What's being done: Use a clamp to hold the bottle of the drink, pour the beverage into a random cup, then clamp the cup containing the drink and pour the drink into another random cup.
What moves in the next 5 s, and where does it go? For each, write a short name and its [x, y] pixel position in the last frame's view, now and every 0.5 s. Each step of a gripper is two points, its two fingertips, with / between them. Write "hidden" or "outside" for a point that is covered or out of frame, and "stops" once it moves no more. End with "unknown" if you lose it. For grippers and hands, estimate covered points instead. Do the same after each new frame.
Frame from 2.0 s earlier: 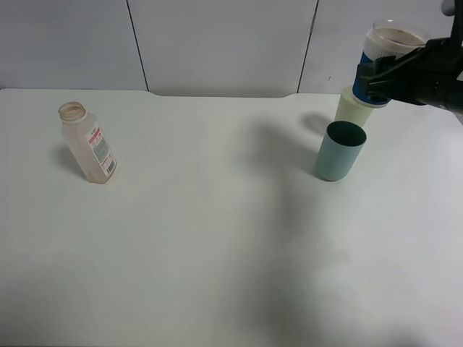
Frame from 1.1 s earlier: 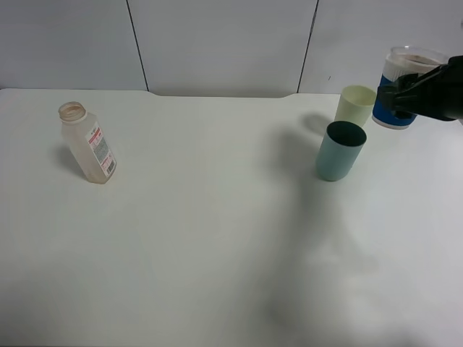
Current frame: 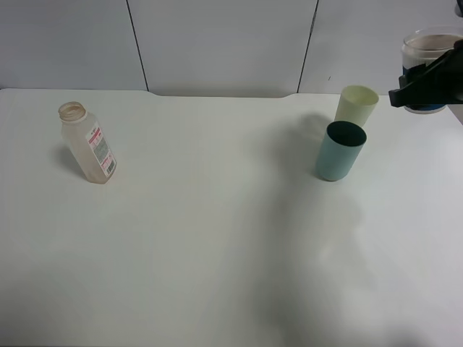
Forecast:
clear cup with blue sleeve: [430, 71] [411, 85] [394, 99] [394, 100] [394, 98] [396, 93] [399, 90] [404, 86] [406, 85] stops
black robot gripper: [407, 73]/[443, 72] [386, 93]/[422, 85] [368, 110]/[405, 93] [369, 115]/[404, 94] [371, 116]/[404, 89] [376, 117]/[404, 81] [379, 117]/[407, 77] [383, 115]/[411, 73] [386, 115]/[413, 70] [388, 115]/[413, 68] [391, 115]/[413, 65]

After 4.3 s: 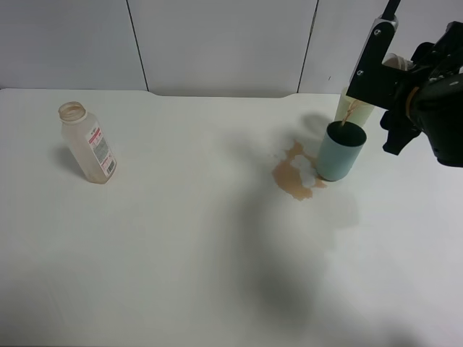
clear cup with blue sleeve: [407, 85] [408, 84] [409, 83] [410, 82] [414, 82] [413, 82] [401, 84] [362, 89] [286, 31] [220, 61] [192, 111]
black robot gripper: [387, 116]/[413, 69] [390, 115]/[413, 66] [393, 115]/[413, 63] [396, 114]/[412, 61] [404, 113]/[411, 59] [401, 113]/[413, 59] [385, 111]/[408, 67] [343, 96]/[378, 88] [267, 26]/[302, 21] [197, 72]/[233, 66] [173, 127]/[207, 117]

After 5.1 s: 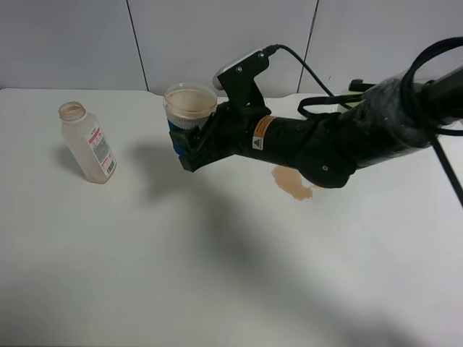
clear cup with blue sleeve: [190, 119] [190, 137] [190, 155] [190, 166] stops
black robot gripper: [171, 135]/[205, 125] [173, 154]/[206, 142] [175, 172]/[206, 160] [174, 183]/[208, 168] [170, 182]/[210, 163] [178, 139]/[220, 122] outside outside outside outside outside

